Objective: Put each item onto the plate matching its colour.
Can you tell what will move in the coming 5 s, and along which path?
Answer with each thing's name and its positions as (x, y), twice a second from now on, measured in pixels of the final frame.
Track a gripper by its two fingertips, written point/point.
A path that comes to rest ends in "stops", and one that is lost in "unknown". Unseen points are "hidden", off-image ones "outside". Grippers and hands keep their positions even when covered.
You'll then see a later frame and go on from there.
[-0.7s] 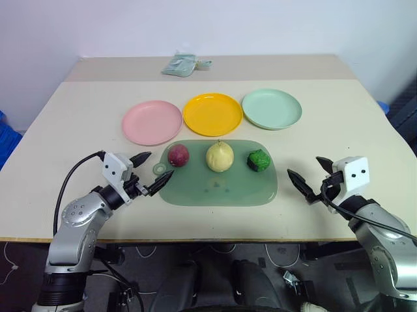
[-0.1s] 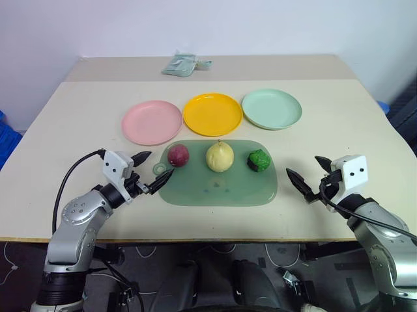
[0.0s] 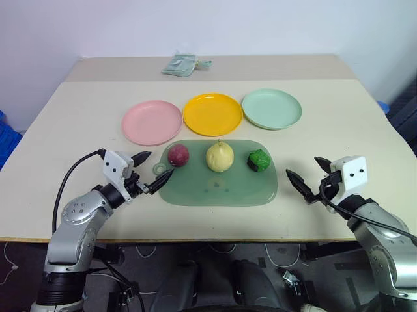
dark red round fruit: (178, 155) (178, 155) (178, 154) (177, 152) (158, 131) (151, 127) hidden hidden hidden (154, 134) (155, 134)
left gripper: (152, 151)/(175, 168) (153, 148)/(176, 163) (158, 146)/(180, 159) (166, 145)/(187, 156) (148, 128)/(168, 132) (136, 117)/(162, 118) (157, 119)/(183, 125) (182, 126)/(202, 141) (196, 135)/(212, 155) (210, 137)/(223, 159) (216, 140)/(229, 160)
right gripper: (285, 169)/(314, 157) (276, 167)/(302, 149) (263, 165)/(287, 143) (249, 163)/(269, 136) (247, 159)/(269, 133) (249, 153)/(271, 127) (251, 152)/(274, 128) (251, 156)/(276, 133) (249, 158)/(275, 136) (253, 164)/(278, 143) (264, 179)/(290, 157)

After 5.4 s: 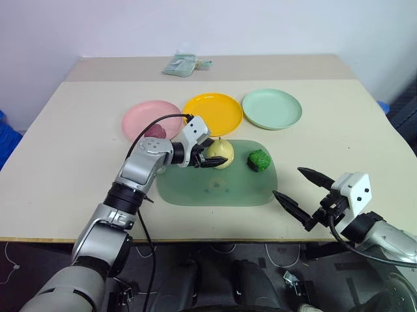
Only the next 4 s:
yellow pear: (220, 153) (215, 132) (209, 110) (206, 112) stops
green vegetable: (259, 161) (259, 161) (258, 160) (256, 160) (256, 157) (254, 150) (256, 130) (263, 111) (263, 117)
left gripper: (216, 140)/(228, 159) (207, 124)/(226, 135) (196, 110)/(221, 116) (192, 118)/(211, 136) (185, 133)/(198, 160) (181, 142)/(193, 172) (177, 150)/(189, 182) (173, 147)/(191, 176) (170, 144)/(190, 170)
right gripper: (272, 190)/(297, 168) (270, 179)/(296, 157) (267, 168)/(293, 146) (258, 165)/(281, 144) (247, 160)/(273, 145) (244, 152)/(266, 142) (245, 132)/(264, 126) (258, 111)/(279, 101) (271, 147)/(292, 132)

